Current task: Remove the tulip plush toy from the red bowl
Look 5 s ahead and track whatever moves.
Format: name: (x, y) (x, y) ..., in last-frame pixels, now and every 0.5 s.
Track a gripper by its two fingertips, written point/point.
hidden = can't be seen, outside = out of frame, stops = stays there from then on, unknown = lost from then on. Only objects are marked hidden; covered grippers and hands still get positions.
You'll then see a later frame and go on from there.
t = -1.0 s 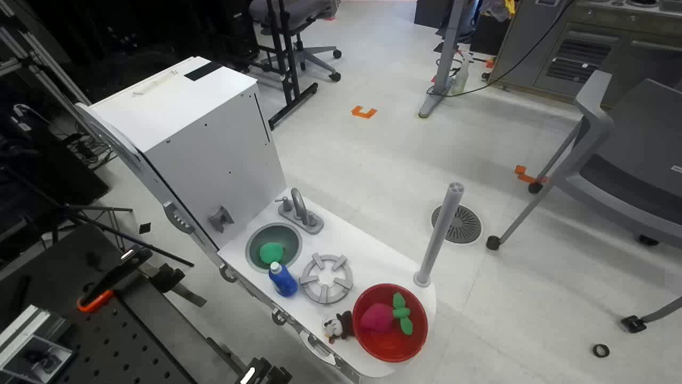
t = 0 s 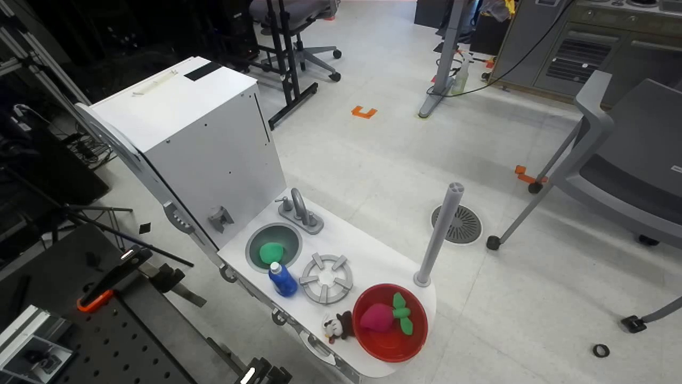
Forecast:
pink tulip plush toy with green leaves: (386, 316) (386, 316) (386, 316) (386, 316) (386, 316) hidden hidden hidden hidden hidden (317, 271)
gripper: (110, 13)/outside (331, 194)/(290, 148) (387, 301)/(354, 256) (379, 355)/(355, 312) (391, 346)/(372, 307) (393, 330)/(377, 294) (388, 334)/(374, 300) (384, 336)/(379, 322) (383, 314)/(381, 309) (339, 285)/(337, 280) (312, 275)/(310, 271)

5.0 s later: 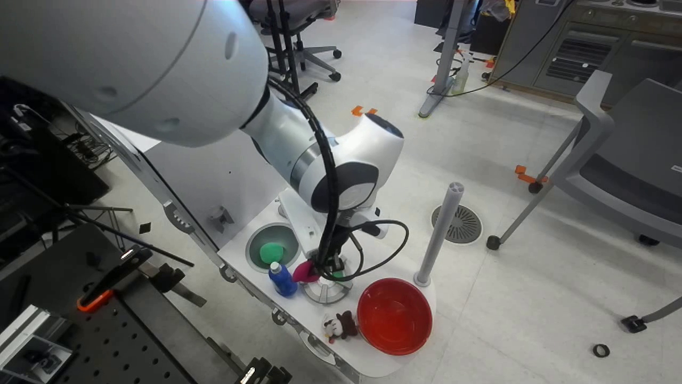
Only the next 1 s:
pink tulip plush toy with green leaves: (317, 271) (323, 284) (328, 279)
gripper: (312, 275)/(310, 271) (320, 287)/(317, 284) (328, 282)/(321, 273)

